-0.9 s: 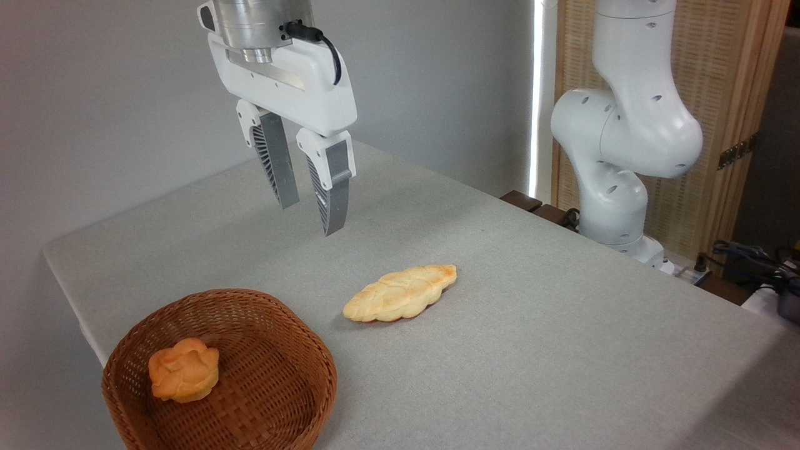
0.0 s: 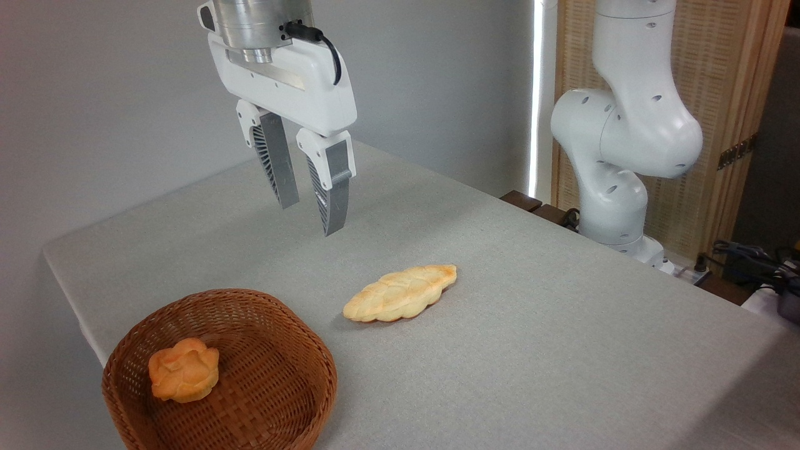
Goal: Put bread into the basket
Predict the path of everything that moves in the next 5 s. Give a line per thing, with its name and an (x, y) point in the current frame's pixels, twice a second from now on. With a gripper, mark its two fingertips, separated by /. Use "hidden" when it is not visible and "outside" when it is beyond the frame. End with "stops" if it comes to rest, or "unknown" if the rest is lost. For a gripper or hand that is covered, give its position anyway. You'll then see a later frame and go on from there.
long pale braided bread: (400, 294) (400, 294) (400, 294) (400, 294) (402, 294) (405, 295) (405, 294) (374, 274) (290, 259) (212, 310) (222, 366)
white gripper with grey fingers: (290, 205)/(334, 233) (294, 207)/(338, 235) (316, 221)/(355, 249) (355, 262)/(390, 290) (370, 274)/(401, 301) (385, 286)/(412, 312) (390, 290)/(408, 305) (361, 269)/(377, 283) (278, 254)/(292, 267) (204, 300)/(215, 319) (198, 307)/(214, 339)

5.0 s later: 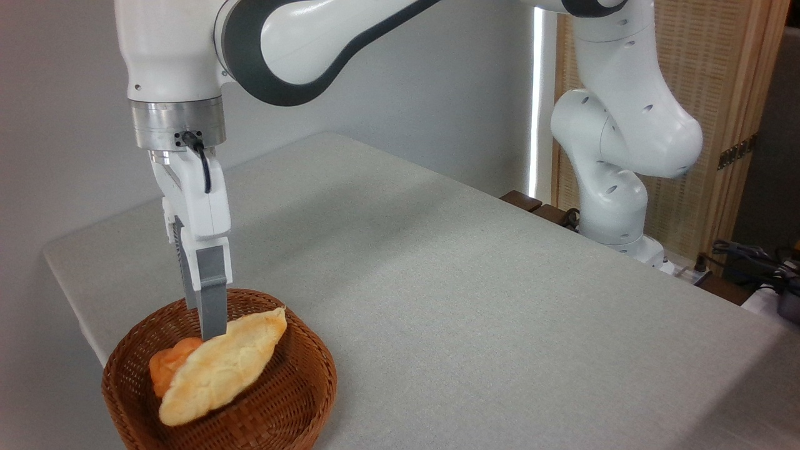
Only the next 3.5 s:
white gripper with grey fingers: (198, 307)/(214, 339) (206, 288)/(231, 315) (261, 228)/(296, 254) (290, 205)/(330, 231) stops

